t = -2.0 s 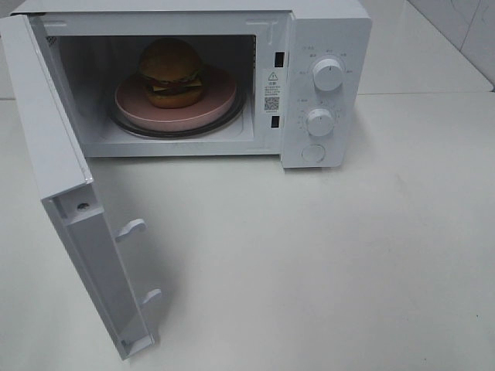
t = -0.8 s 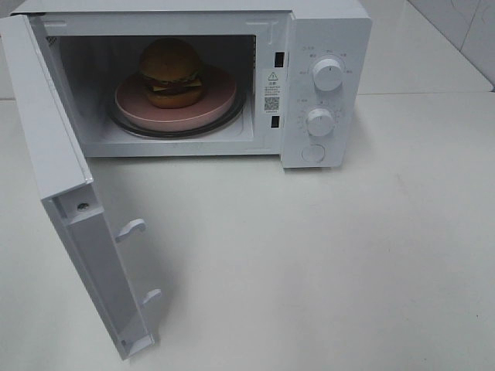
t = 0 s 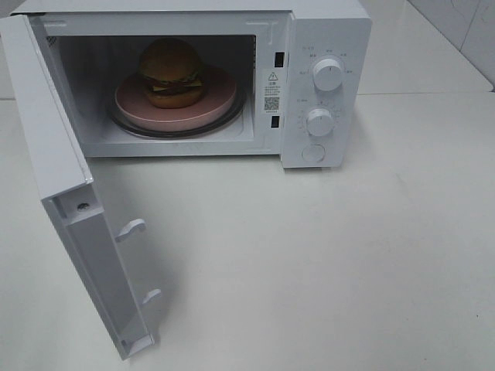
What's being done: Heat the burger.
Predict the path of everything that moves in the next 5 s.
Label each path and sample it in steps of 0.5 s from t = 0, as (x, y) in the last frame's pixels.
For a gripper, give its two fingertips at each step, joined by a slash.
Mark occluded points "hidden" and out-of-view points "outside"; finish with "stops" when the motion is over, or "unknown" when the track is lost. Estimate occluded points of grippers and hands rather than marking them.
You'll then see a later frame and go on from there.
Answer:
white microwave door: (77, 182) (77, 182) (77, 182) (77, 182) (77, 182) (77, 182) (84, 179) (106, 163) (140, 129) (155, 104) (156, 96)
left gripper: outside outside outside outside outside outside (24, 138)/(28, 149) (71, 132)/(75, 142) (136, 106)/(140, 115) (190, 83)/(194, 91) (230, 75)/(233, 82)

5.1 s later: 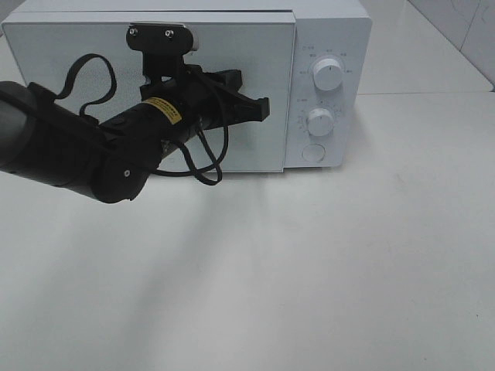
left gripper: (237, 74)/(241, 81) (258, 69)/(261, 76) (253, 111)/(260, 120) (235, 170)/(241, 179) (166, 204)/(172, 206) (87, 192)/(94, 185) outside outside outside outside outside

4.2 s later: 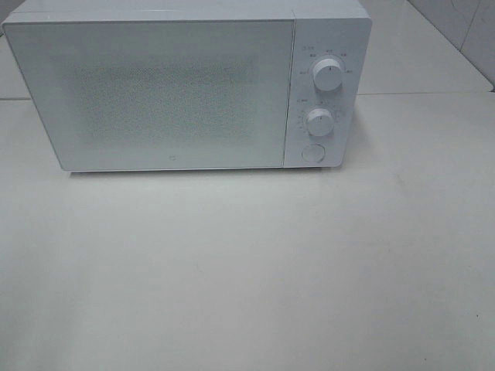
right gripper: outside outside outside outside outside outside outside outside (413, 125)/(466, 130) (368, 146)/(420, 151) (344, 136)/(393, 140)

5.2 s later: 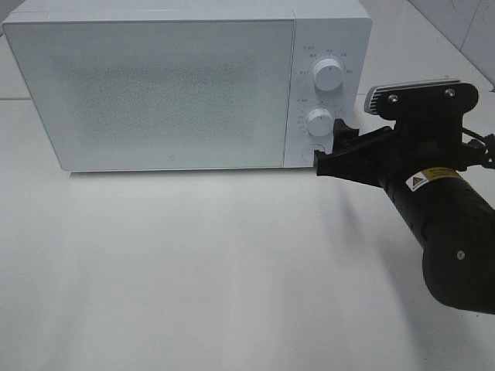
right gripper: (338, 125)/(385, 130) (319, 123)/(365, 125) (300, 120)/(345, 121) (298, 114)/(340, 116) (288, 119)/(333, 119) (297, 121)/(332, 121) (305, 120)/(332, 122) (307, 118)/(331, 124) (312, 111)/(327, 132) (318, 109)/(319, 135) (319, 109)/(316, 135)

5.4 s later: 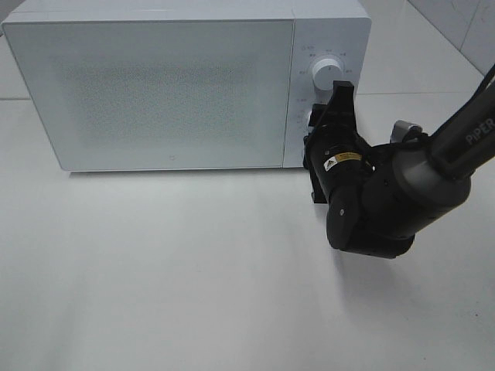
right gripper: (319, 109)/(316, 135) (311, 105)/(312, 147) (290, 98)/(308, 158) (273, 138)/(282, 131) (297, 156)/(295, 118) (331, 146)/(348, 110) (427, 183)/(429, 168) outside outside outside outside

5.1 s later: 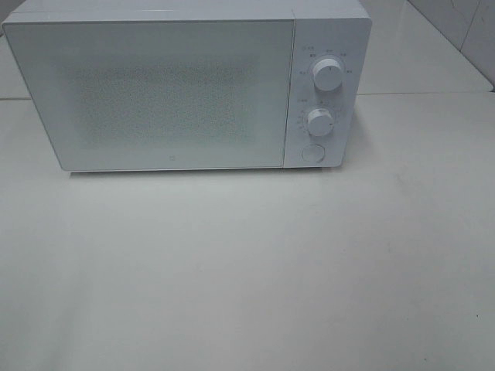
right gripper: outside outside outside outside outside (454, 65)/(460, 54) (422, 110)/(432, 104) (369, 148)/(386, 151) (321, 163)/(341, 169) (327, 161)/(344, 171) (334, 167)/(346, 183)

